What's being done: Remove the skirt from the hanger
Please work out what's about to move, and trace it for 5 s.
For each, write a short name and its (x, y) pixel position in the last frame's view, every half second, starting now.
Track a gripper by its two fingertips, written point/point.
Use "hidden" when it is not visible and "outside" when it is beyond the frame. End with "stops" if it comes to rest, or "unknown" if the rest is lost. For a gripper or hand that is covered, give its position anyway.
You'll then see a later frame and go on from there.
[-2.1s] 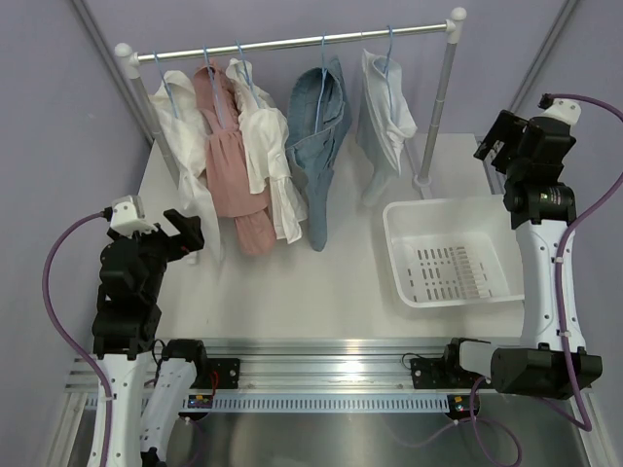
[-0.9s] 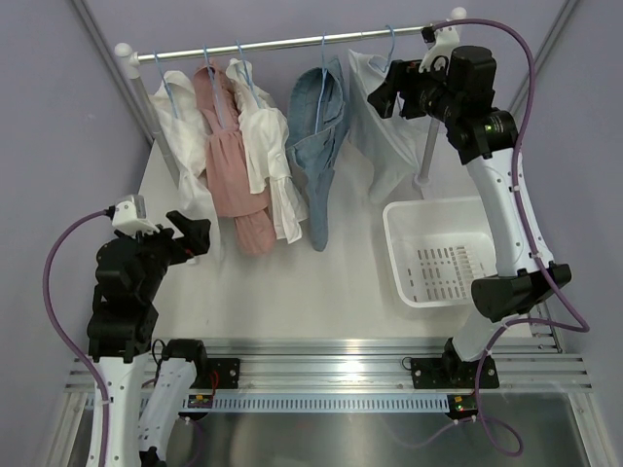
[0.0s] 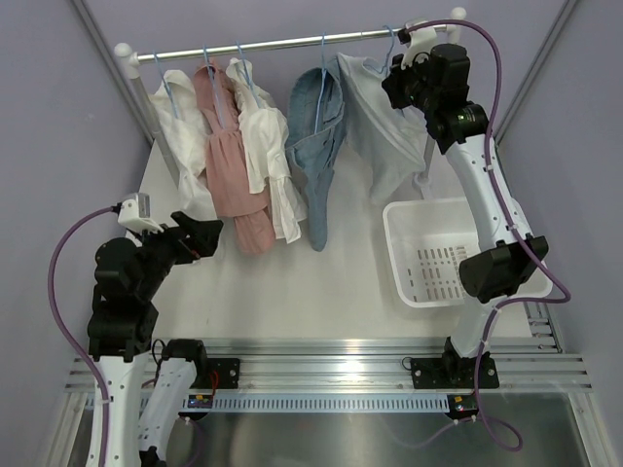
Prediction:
white skirt: (383, 125) (385, 100) (399, 140) (413, 191) (396, 240) (364, 239) (354, 235) (346, 235) (342, 238) (337, 235) (330, 234)
blue wire hanger: (386, 81) (389, 58) (400, 100) (401, 164) (373, 231) (349, 238) (338, 235) (331, 230) (329, 227) (332, 228) (333, 233)
robot's left gripper: (190, 226)/(220, 220) (210, 209)/(236, 207) (239, 204)/(265, 204) (263, 189)/(290, 184) (281, 191)/(310, 185) (279, 225)/(313, 219) (281, 238)/(305, 234) (272, 246)/(272, 246) (256, 254)/(256, 254) (243, 238)/(243, 238) (230, 233)/(231, 233)
robot's right gripper: (384, 84)/(384, 84) (389, 59)/(389, 59) (405, 96)/(405, 96) (419, 156)/(419, 156) (380, 236)/(380, 236) (346, 238)/(346, 238) (335, 233)/(335, 233) (332, 227)/(332, 227) (348, 223)/(348, 223) (364, 222)/(364, 222) (369, 230)/(369, 230)

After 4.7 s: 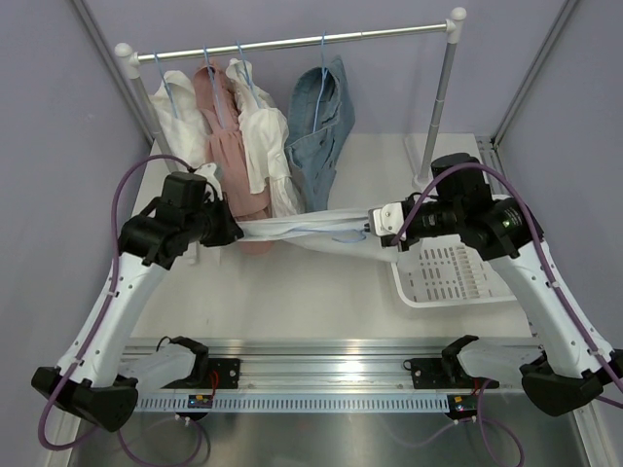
white skirt: (333, 233) (327, 234) (321, 234) (308, 246) (308, 254) (317, 276) (319, 282) stops
blue wire hanger: (335, 230) (331, 236) (327, 241) (313, 247) (313, 209) (297, 197) (300, 239) (297, 218) (302, 227) (302, 228) (295, 235)
robot's left gripper: (238, 233)/(238, 233) (226, 232)/(226, 232) (236, 231)/(236, 231) (223, 240)/(224, 240) (229, 242)/(234, 240) (204, 232)/(233, 242) (205, 209)/(235, 232) (263, 222)/(280, 251) (275, 216)/(291, 244) (284, 220)/(296, 250) (291, 238)/(291, 239)
robot's right gripper: (367, 226)/(367, 226) (369, 234)/(369, 234) (361, 239)/(361, 239) (366, 241)/(366, 241) (346, 229)/(346, 229) (327, 215)/(327, 215) (332, 249)/(332, 249) (318, 223)/(318, 223) (327, 232)/(327, 232) stops

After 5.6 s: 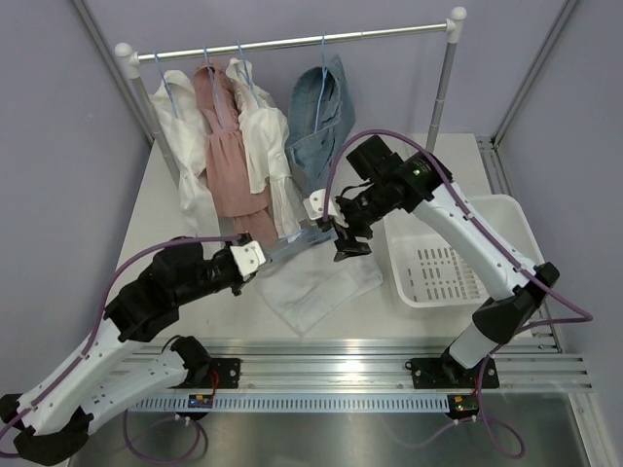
blue wire hanger: (280, 251) (283, 263) (296, 265) (324, 242) (367, 192) (424, 135) (425, 103) (419, 77) (418, 88) stops
robot's left gripper: (272, 259)/(272, 259) (279, 268)/(279, 268) (285, 264)/(285, 264) (281, 235)/(295, 261) (219, 172)/(258, 208) (240, 191)/(276, 218) (254, 200)/(287, 224) (266, 228)/(296, 248) (271, 237)/(301, 256) (297, 267)/(321, 290) (316, 279)/(324, 286)
robot's right gripper: (335, 260)/(323, 232) (341, 265)/(329, 235) (330, 253)/(328, 247) (345, 237)/(345, 237) (399, 203)/(399, 203) (445, 153)/(445, 153) (442, 119)/(442, 119) (427, 91)/(427, 91) (415, 106)/(431, 101) (425, 141)/(458, 117) (407, 228)/(417, 193)

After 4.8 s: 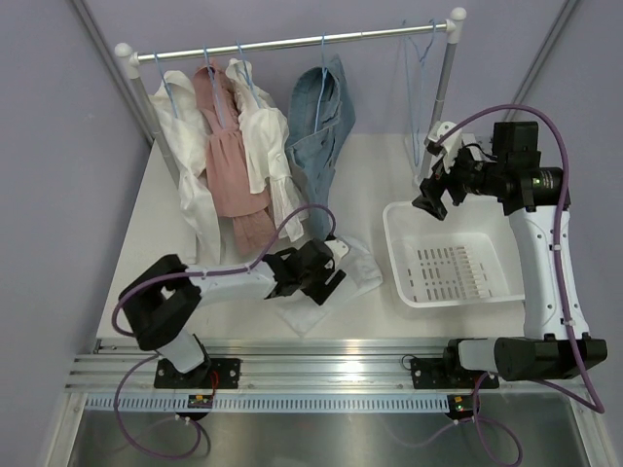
white skirt: (319, 282) (326, 262) (331, 243) (330, 240) (330, 237) (344, 231) (388, 218) (435, 232) (443, 261) stops
robot's left gripper: (308, 275)/(327, 292) (316, 281)/(316, 281) (326, 238)/(326, 239) (343, 218)/(344, 218) (350, 213)/(350, 213) (335, 187)/(352, 203) (276, 162)/(310, 186) (258, 196)/(293, 217) (255, 212)/(290, 230) (253, 214)/(288, 231) (253, 219)/(288, 232)
robot's right gripper: (414, 201)/(432, 169) (403, 240)/(406, 204) (358, 259)/(357, 224) (328, 255)/(327, 224) (328, 246)/(330, 225) (338, 236)/(338, 230) (380, 211)/(382, 205) (431, 240)/(435, 236) (430, 240)/(452, 222) (374, 169)/(398, 151) (313, 100)/(336, 106)

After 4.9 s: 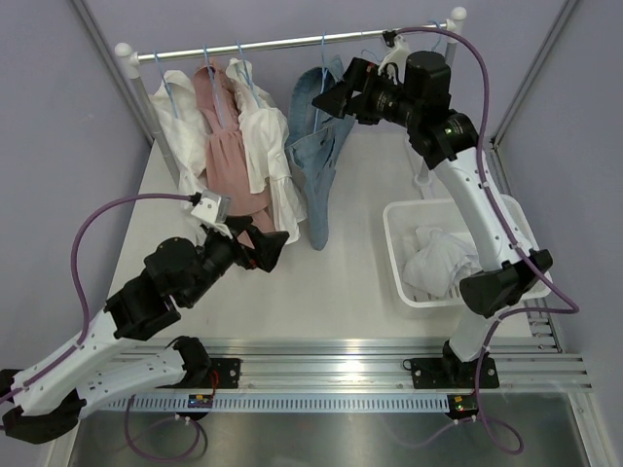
white skirt: (442, 264) (442, 264) (442, 264) (442, 264) (444, 267) (448, 275) stops
blue wire hanger: (422, 86) (422, 86) (424, 86) (421, 89) (420, 104) (420, 118) (413, 103) (407, 85) (400, 78) (397, 78) (393, 73)
blue denim skirt: (319, 136) (319, 136) (318, 136) (321, 128) (339, 142) (341, 163) (335, 156) (328, 135) (323, 121) (320, 121) (333, 157)
blue wire hanger: (321, 92) (321, 92) (319, 92) (332, 86) (350, 104) (351, 128) (344, 120) (339, 102) (337, 92) (336, 96) (346, 132)
white clothes rack: (294, 107) (294, 107) (294, 107) (294, 106) (295, 116) (292, 137) (283, 143) (278, 133) stops
white plastic basket: (463, 251) (463, 251) (463, 251) (463, 251) (465, 255) (470, 264) stops
long white garment on hanger: (188, 156) (188, 156) (188, 156) (188, 156) (186, 162) (182, 198) (182, 224) (183, 206) stops
pink dress on hanger: (233, 163) (233, 163) (233, 163) (234, 163) (232, 168) (230, 200) (233, 221) (235, 204) stops
white ruffled dress on hanger: (267, 151) (267, 151) (267, 151) (269, 151) (269, 159) (264, 187) (264, 195) (270, 183) stops
robot's left gripper: (253, 219)/(288, 232) (249, 222)/(282, 233) (248, 224)/(282, 234) (248, 223)/(283, 234) (256, 205)/(293, 220) (274, 175)/(314, 191) (260, 169)/(301, 182) (249, 168)/(291, 180) (249, 172)/(290, 183) (251, 171)/(292, 183) (265, 159)/(305, 173)
robot's right gripper: (315, 102)/(339, 107) (301, 96)/(315, 105) (305, 98)/(307, 99) (319, 93)/(319, 93) (336, 111)/(337, 111) (346, 143)/(347, 143) (336, 124)/(336, 124) (332, 101)/(332, 101) (329, 84)/(329, 84) (333, 106)/(333, 106) (353, 148)/(353, 148)

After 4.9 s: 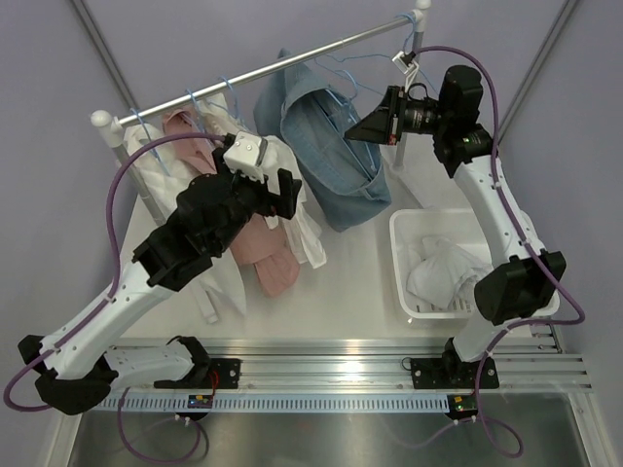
blue denim skirt: (327, 145) (350, 190) (349, 191) (349, 192) (349, 190) (345, 184) (337, 179) (340, 181) (344, 185) (344, 186) (344, 191)
blue wire hanger: (343, 120) (357, 166) (357, 168) (358, 168) (353, 161) (346, 156) (344, 151) (345, 149) (349, 141) (349, 142) (343, 142)
robot's left gripper: (260, 167)/(300, 181) (286, 136)/(324, 152) (291, 138)/(314, 148) (292, 135)/(308, 142) (306, 141)/(332, 160) (361, 192)/(378, 217) (364, 206)/(375, 221) (374, 218)/(374, 218) (375, 219)/(375, 219) (371, 226)/(371, 226) (367, 228)/(367, 228)
robot's right gripper: (346, 134)/(346, 134) (361, 173)/(361, 173) (361, 176)/(361, 175) (361, 179)/(361, 179) (360, 162)/(360, 162) (344, 160)/(344, 160) (344, 157)/(344, 157) (343, 150)/(343, 150) (345, 141)/(345, 141) (341, 141)/(341, 141) (332, 137)/(333, 137)

